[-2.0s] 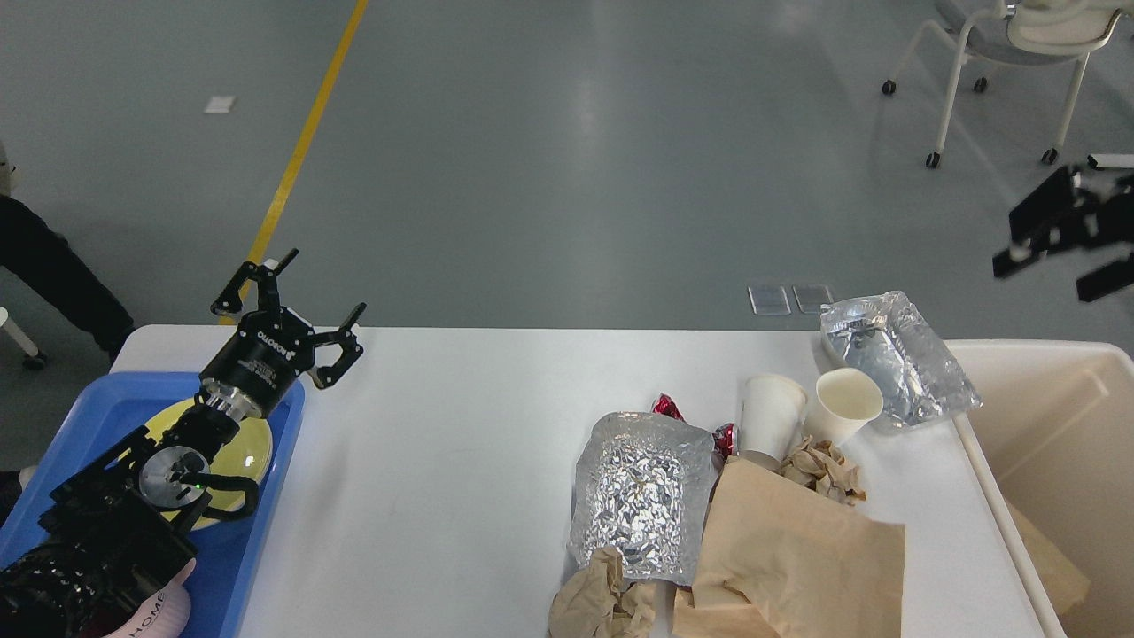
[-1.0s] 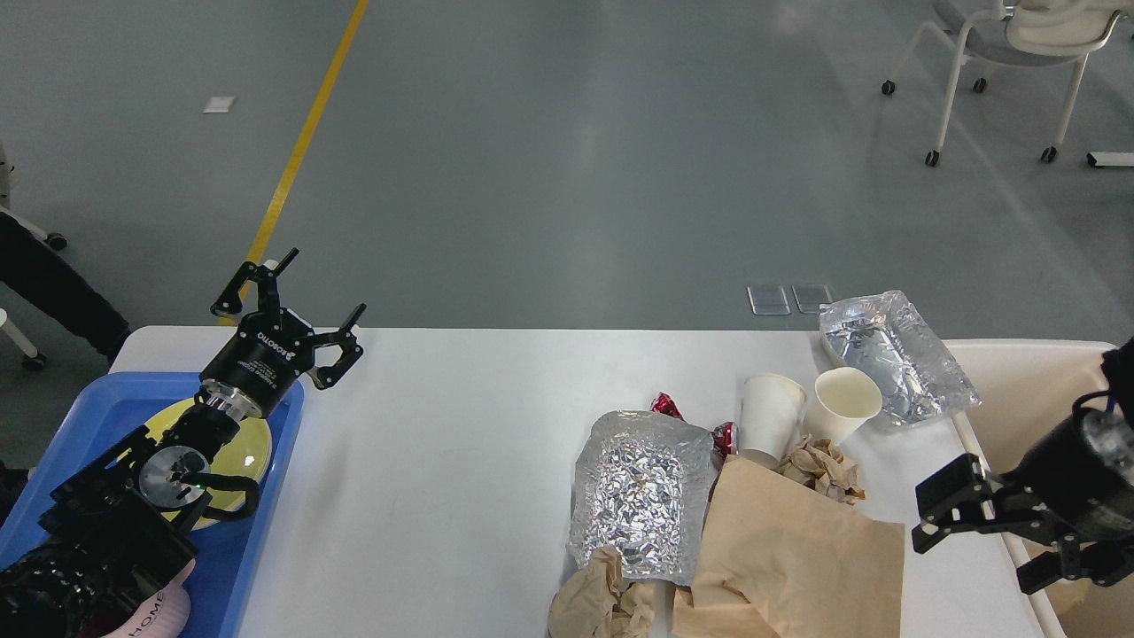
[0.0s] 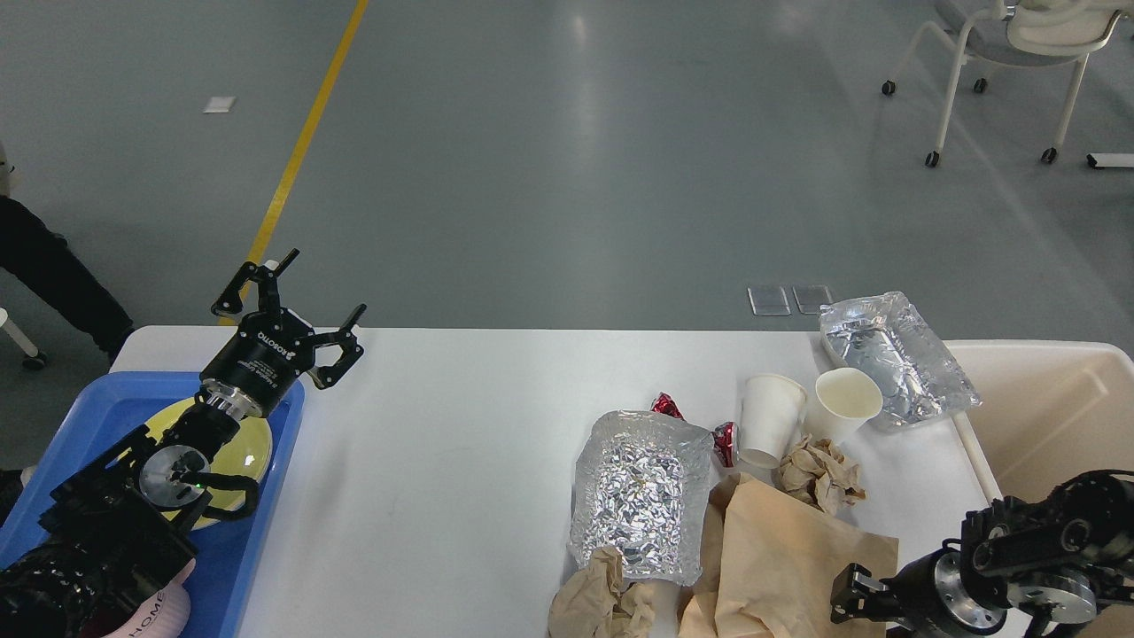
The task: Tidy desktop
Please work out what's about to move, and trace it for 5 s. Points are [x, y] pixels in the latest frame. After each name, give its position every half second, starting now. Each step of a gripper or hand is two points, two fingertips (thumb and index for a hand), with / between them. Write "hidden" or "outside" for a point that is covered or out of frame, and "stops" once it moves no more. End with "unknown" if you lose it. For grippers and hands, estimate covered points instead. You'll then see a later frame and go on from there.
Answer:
flat brown paper bag: [788, 578] [809, 572] [870, 468] [1016, 166] [1132, 202] hidden hidden [1132, 514] [1085, 528] [1081, 563] [1069, 573]
crumpled brown paper ball: [822, 477] [823, 472] [839, 458] [898, 482] [873, 465] stops
cream paper cup: [842, 406] [842, 403] [841, 391] [837, 381] stops
robot's right gripper: [855, 626]/[857, 627] [855, 620]/[855, 620] [908, 527]/[908, 527] outside outside outside outside outside [1065, 491]/outside [956, 336]/[1042, 356] [874, 265]/[980, 249]

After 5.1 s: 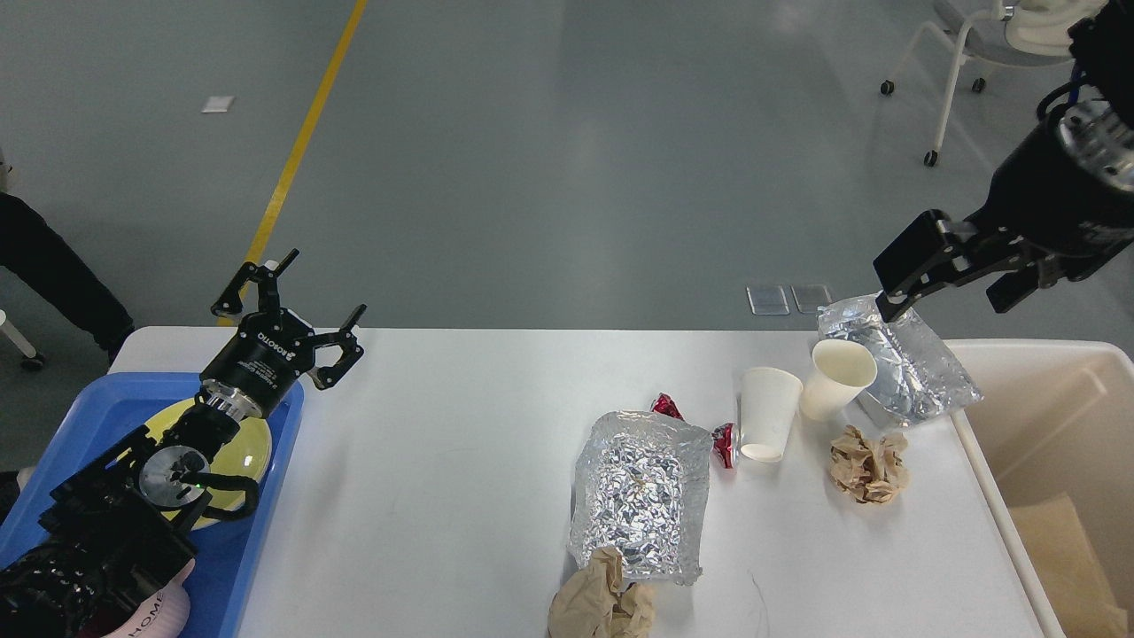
smooth foil tray: [897, 360] [897, 360] [895, 359] [893, 358] [890, 351] [983, 202] [1074, 190] [1126, 283] [1079, 488] [1031, 493] hidden
robot's right gripper: [877, 286]/[981, 273] [913, 356]/[994, 372] [921, 385]/[978, 429] [927, 410]/[940, 426] [928, 416]/[928, 416] [1069, 250]/[1069, 250] outside outside outside [1090, 453]/outside [993, 209]/[1105, 218]

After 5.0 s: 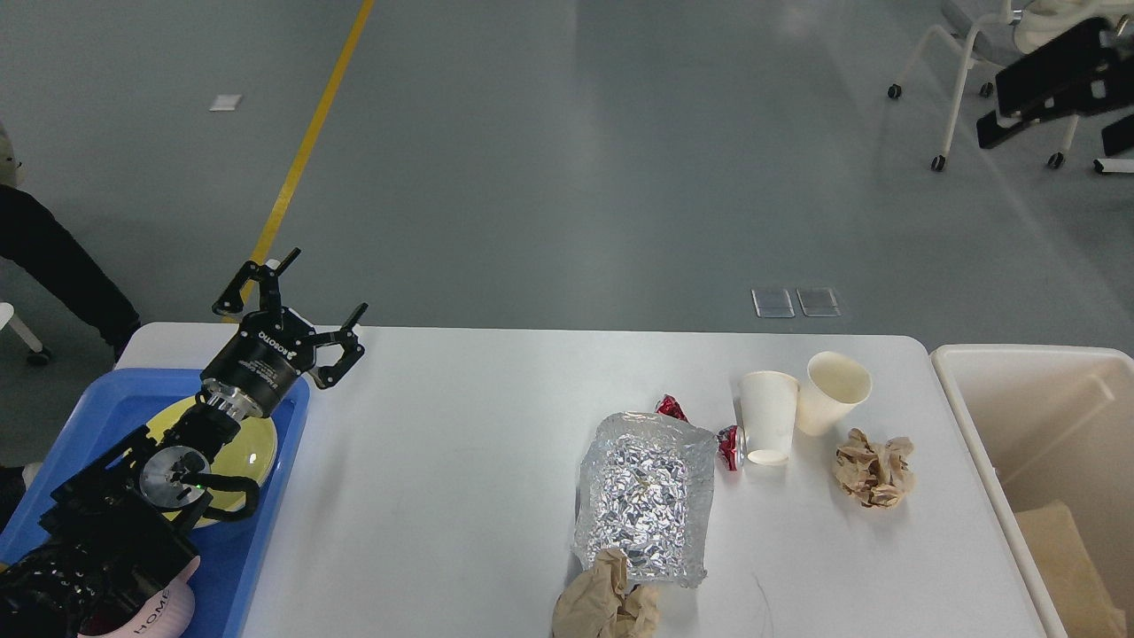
crumpled brown paper ball: [868, 466] [868, 466] [868, 466] [868, 466] [868, 462] [868, 445] [1000, 303] [1107, 188] hidden [1128, 511] [1106, 512]
robot's right gripper: [990, 193]/[1103, 201] [881, 188]/[985, 184] [877, 393]/[960, 396] [845, 436]/[916, 446] [846, 462]/[906, 474] [868, 460]/[868, 460] [1008, 367]/[1008, 367] [1118, 207]/[1118, 207] outside [1098, 505]/outside [1087, 500]/outside

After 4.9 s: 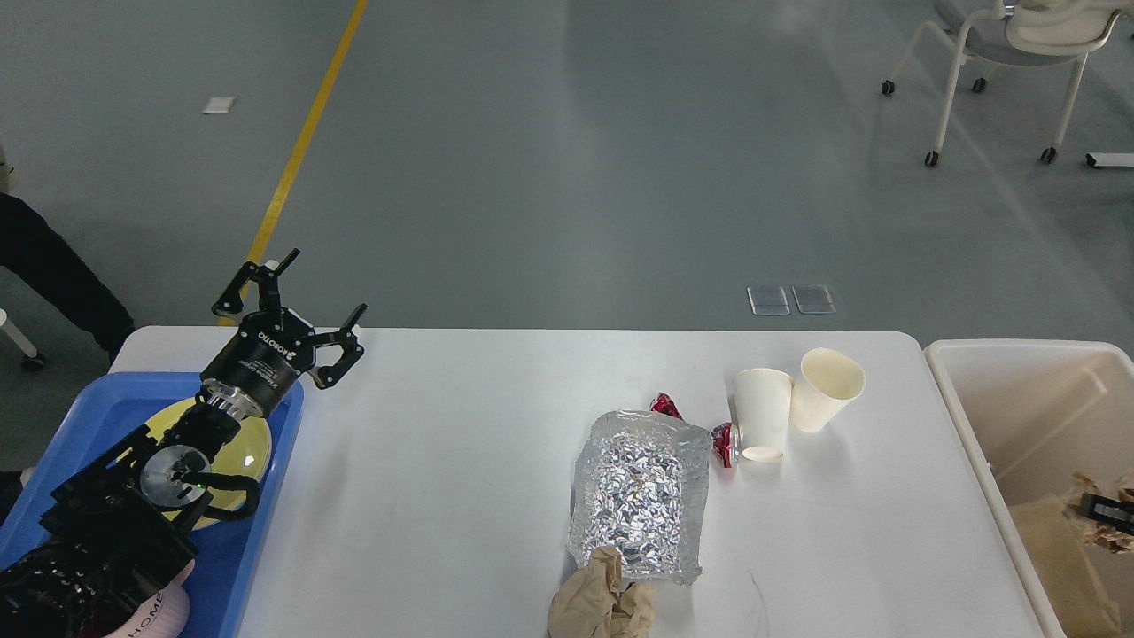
cream paper cup: [826, 388] [826, 388] [826, 388] [826, 388] [823, 387] [792, 372] [714, 326] hidden hidden hidden hidden
white paper cup: [762, 415] [762, 415] [762, 415] [762, 415] [760, 414] [737, 407] [716, 401] stops
robot's right gripper: [1092, 502]/outside [1087, 391]/outside [846, 132]/[949, 131] [825, 234]/[920, 227] [856, 351]/[924, 376] [863, 381]/[922, 417] [858, 380]/[914, 419] [852, 384]/[908, 424] [866, 323]/[955, 334] [765, 146]/[871, 142] [687, 421]/[766, 427]

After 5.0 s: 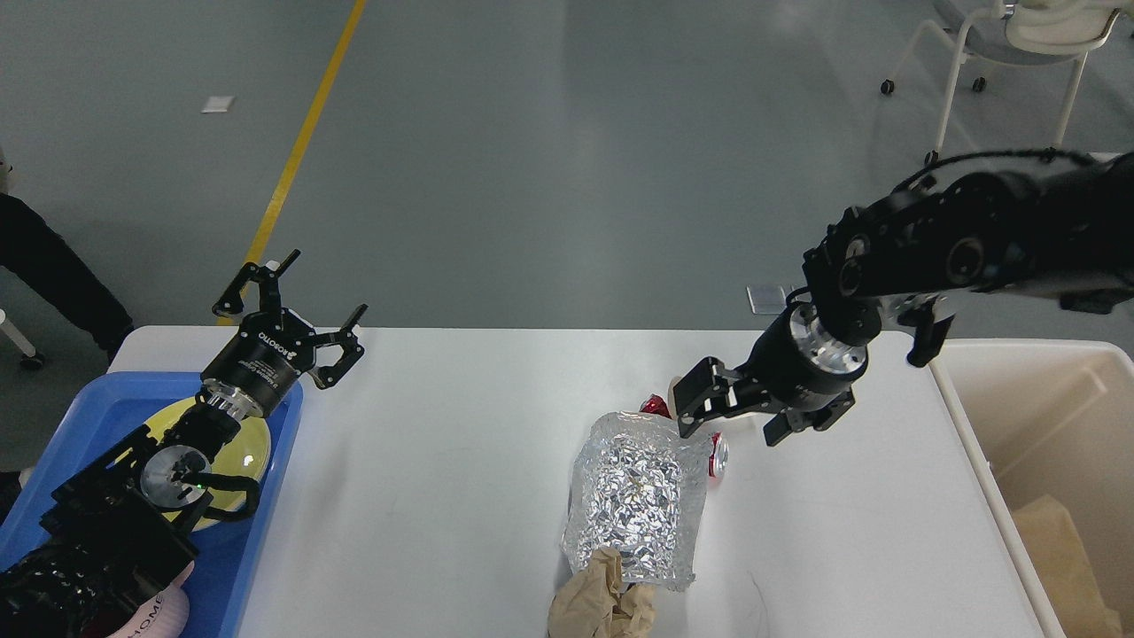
white paper cup: [716, 401] [716, 401] [716, 401] [716, 401] [722, 398] [728, 360] [721, 335] [723, 322] hidden hidden hidden
crinkled foil tray: [636, 500] [636, 500] [638, 500] [645, 503] [672, 483] [824, 285] [949, 161] [971, 153] [987, 160] [1084, 319] [1106, 435]
crushed red can: [686, 436] [686, 436] [686, 436] [686, 436] [693, 430] [695, 416] stops
hand on the left: outside outside outside outside [5, 186]/[16, 193] [25, 218]/[71, 214] outside [103, 248]/[110, 262] [292, 238]/[289, 256] [371, 257]/[365, 271] outside
hand on the right: outside outside outside outside outside outside outside [321, 41]/[335, 50] outside [631, 149]/[638, 158] [643, 205]/[646, 215]
robot's right gripper: [693, 411]/[774, 417] [658, 494]/[726, 505] [666, 498]/[728, 512] [689, 513]/[703, 517] [715, 489]/[715, 489] [864, 301]/[864, 301] [1011, 156]/[1011, 156] [1026, 153]/[1026, 153] [1042, 160]/[1042, 160] outside outside

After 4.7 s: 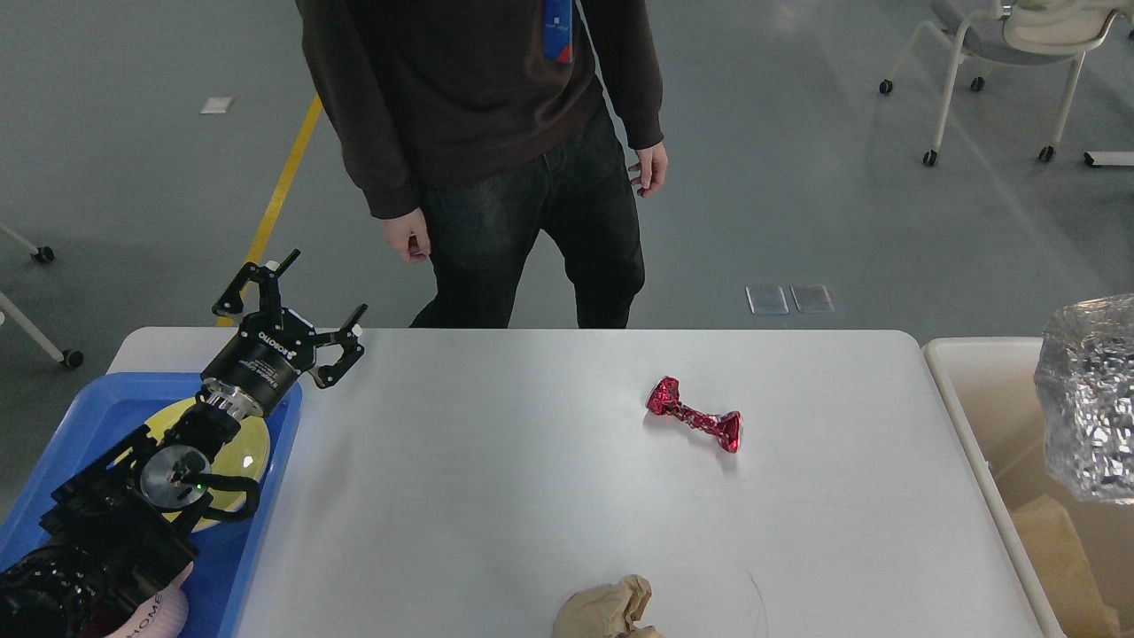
cream paper cup: hidden hidden hidden hidden hidden hidden [722, 280] [833, 289] hidden hidden [881, 460]
white paper cup: hidden hidden hidden hidden hidden hidden [674, 272] [618, 281] [583, 410] [614, 461] [614, 461]
crinkled foil tray: [1123, 401] [1096, 455] [1068, 509] [1060, 526] stops
crumpled brown paper wad: [606, 620] [606, 620] [606, 620] [606, 620] [606, 620] [606, 620] [606, 620] [606, 620] [601, 622] [588, 626] [570, 629]
hand on the left: [425, 248]/[420, 260] outside outside outside outside outside [677, 281]/[665, 295] [601, 272]/[586, 288] [539, 301]/[524, 312] [540, 266]/[528, 273] outside
hand on the right: [640, 186]/[645, 195] [645, 217]/[646, 227] [650, 247]/[648, 259] outside outside outside [709, 263]/[742, 282] [804, 275]/[865, 290] [839, 405]/[900, 429] [872, 444]/[924, 473] [874, 424]/[921, 470]
robot's right gripper: outside outside outside [987, 406]/[1075, 422] [895, 199]/[998, 192] [818, 364]/[904, 392] [705, 537]/[777, 572] [612, 586]/[680, 623] [591, 595]/[655, 634] [587, 607]/outside [559, 620]/outside

